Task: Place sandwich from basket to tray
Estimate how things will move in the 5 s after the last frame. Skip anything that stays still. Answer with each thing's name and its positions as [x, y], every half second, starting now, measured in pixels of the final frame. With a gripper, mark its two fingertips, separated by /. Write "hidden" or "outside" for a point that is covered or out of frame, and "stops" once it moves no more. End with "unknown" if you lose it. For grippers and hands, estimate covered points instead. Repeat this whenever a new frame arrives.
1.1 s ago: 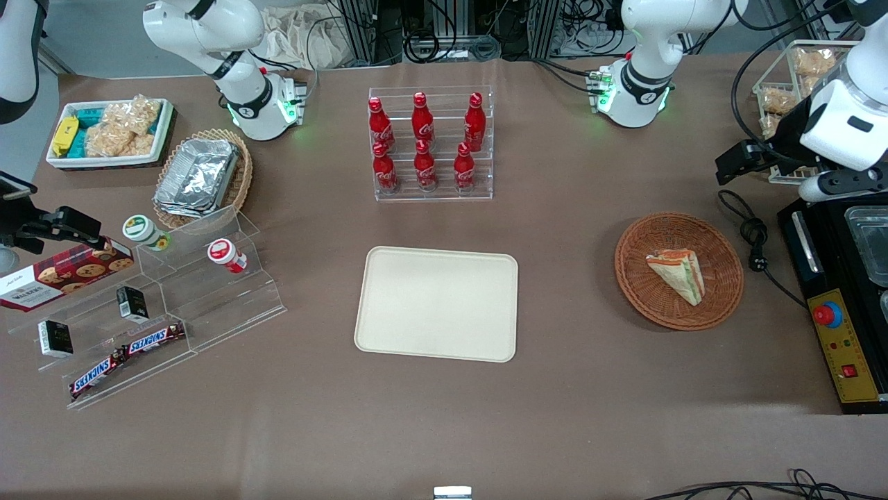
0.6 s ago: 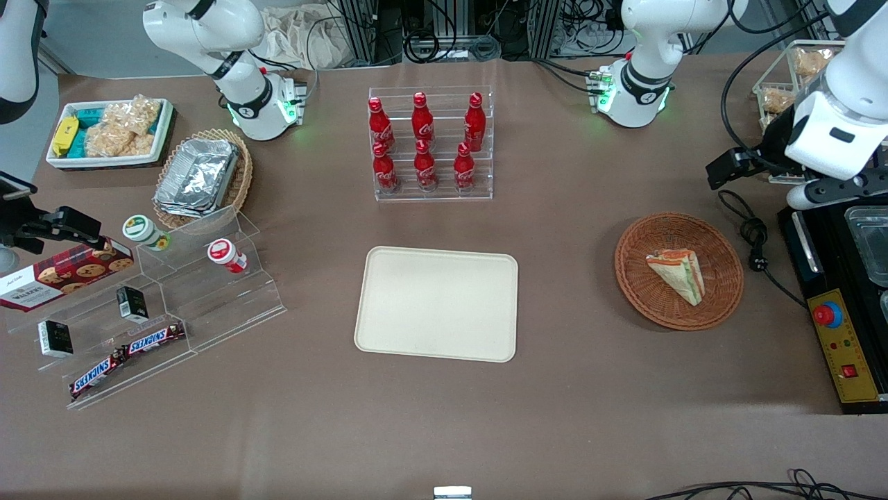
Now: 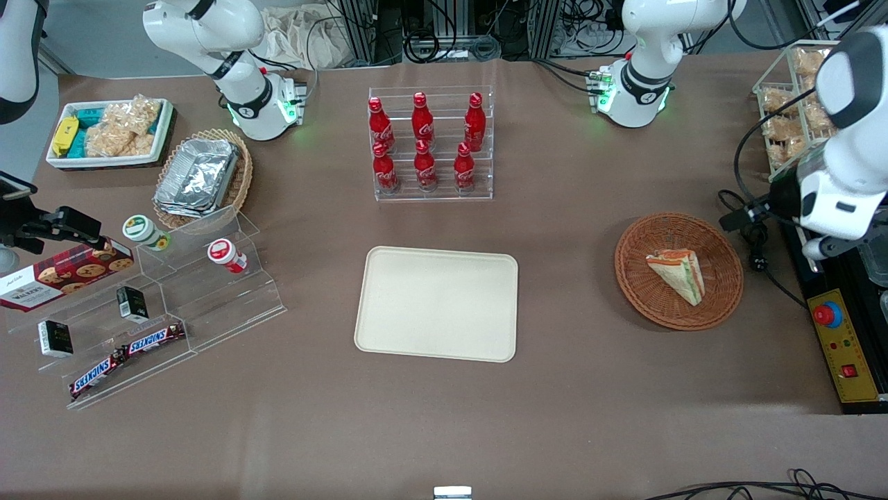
triangular sandwich: [677, 274] [677, 274] [677, 274] [678, 273] [626, 275] [540, 285] [503, 301] stops
gripper: [726, 234]/[766, 214] [689, 263]/[717, 239] [673, 282]/[695, 258] [680, 278]/[689, 269] [619, 259]/[627, 255] [515, 272]/[523, 272] [494, 291]/[509, 293] [507, 318]/[546, 314] [565, 303]/[608, 292] [664, 226]/[715, 218] [720, 190]/[775, 181]

